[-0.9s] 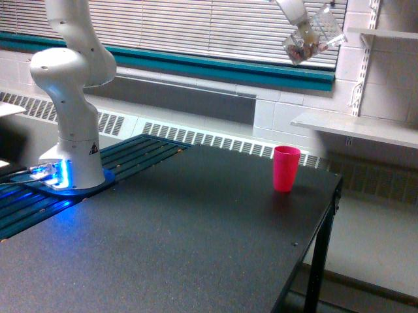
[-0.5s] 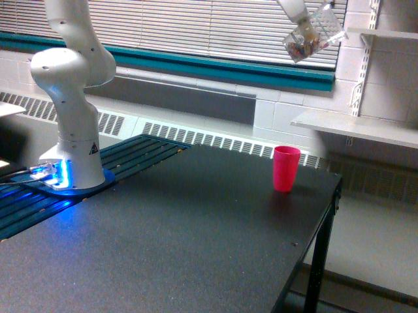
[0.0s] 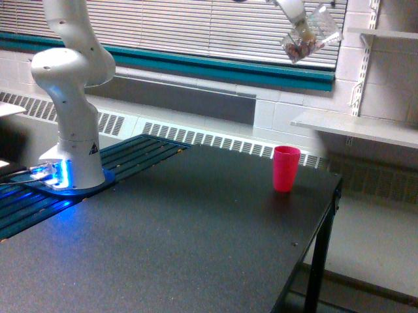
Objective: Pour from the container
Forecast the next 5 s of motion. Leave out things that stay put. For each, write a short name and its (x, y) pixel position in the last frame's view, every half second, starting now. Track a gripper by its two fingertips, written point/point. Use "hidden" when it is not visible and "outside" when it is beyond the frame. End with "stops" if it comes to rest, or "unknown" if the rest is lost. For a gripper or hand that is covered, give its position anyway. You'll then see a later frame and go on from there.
clear plastic cup: (312, 35) (300, 57) (291, 76) (284, 92) (279, 104) (276, 112) (274, 119) (273, 125) (272, 129) stops
gripper: (308, 41)/(308, 41) (298, 61)/(297, 61) (288, 80)/(287, 80) (281, 96)/(280, 95) (278, 106)/(276, 106) (275, 113)/(273, 113) (272, 120)/(271, 120) (272, 128)/(270, 127) (270, 130)/(268, 130) (269, 132)/(267, 132) (273, 132)/(271, 132)

